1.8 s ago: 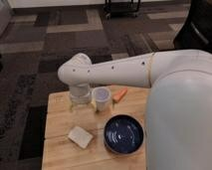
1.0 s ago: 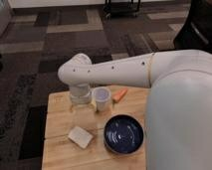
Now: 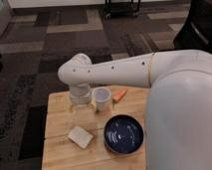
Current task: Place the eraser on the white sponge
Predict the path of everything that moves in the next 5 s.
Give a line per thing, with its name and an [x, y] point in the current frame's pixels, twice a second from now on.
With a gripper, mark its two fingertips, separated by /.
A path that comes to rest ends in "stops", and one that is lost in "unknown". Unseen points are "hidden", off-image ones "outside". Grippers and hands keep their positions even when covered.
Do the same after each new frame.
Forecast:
robot's right gripper: [75, 111]/[96, 109] [75, 111]/[96, 109] [75, 111]/[96, 109] [75, 111]/[96, 109] [75, 111]/[96, 109] [75, 111]/[96, 109] [75, 111]/[96, 109] [75, 111]/[96, 109] [75, 111]/[96, 109] [89, 104]/[109, 105] [114, 103]/[135, 105]

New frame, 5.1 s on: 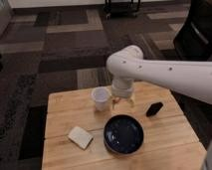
black eraser with orange label: [155, 109] [155, 109] [155, 109] [155, 109] [155, 109] [155, 109] [154, 109] [154, 109] [150, 108] [141, 107] [132, 105]
robot's right gripper: [120, 103]/[141, 106] [130, 104]/[152, 107] [130, 103]/[152, 107] [142, 101]/[164, 105] [150, 104]/[172, 101] [150, 105]/[170, 100] [150, 108]/[168, 103] [154, 107]/[158, 106] [151, 103]/[153, 103] [135, 103]/[137, 102] [133, 102]/[135, 102]

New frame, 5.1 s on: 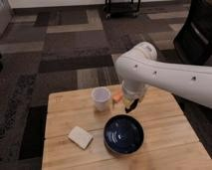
black eraser with orange label: [132, 105] [109, 102] [84, 107] [73, 118] [74, 125] [75, 131] [72, 132] [71, 131] [70, 131] [71, 132] [74, 133]
robot's right gripper: [133, 102]/[135, 102] [109, 97]/[110, 96] [80, 107]/[81, 105] [73, 117]/[74, 115] [77, 121]/[77, 120] [80, 127]/[80, 125] [77, 127]/[77, 125] [76, 127]/[76, 126] [76, 128]/[76, 127] [80, 130]/[80, 128] [84, 132]/[84, 130]

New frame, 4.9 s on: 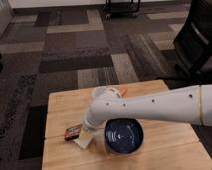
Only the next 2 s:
black eraser with orange label: [74, 133] [75, 134] [76, 135] [77, 136] [78, 137]
white sponge: [81, 138] [82, 138] [84, 139] [85, 140] [86, 140]
robot's right gripper: [83, 131]/[84, 130] [87, 134]/[87, 133] [89, 136]/[89, 134] [91, 138]/[91, 136] [92, 138]/[92, 136]

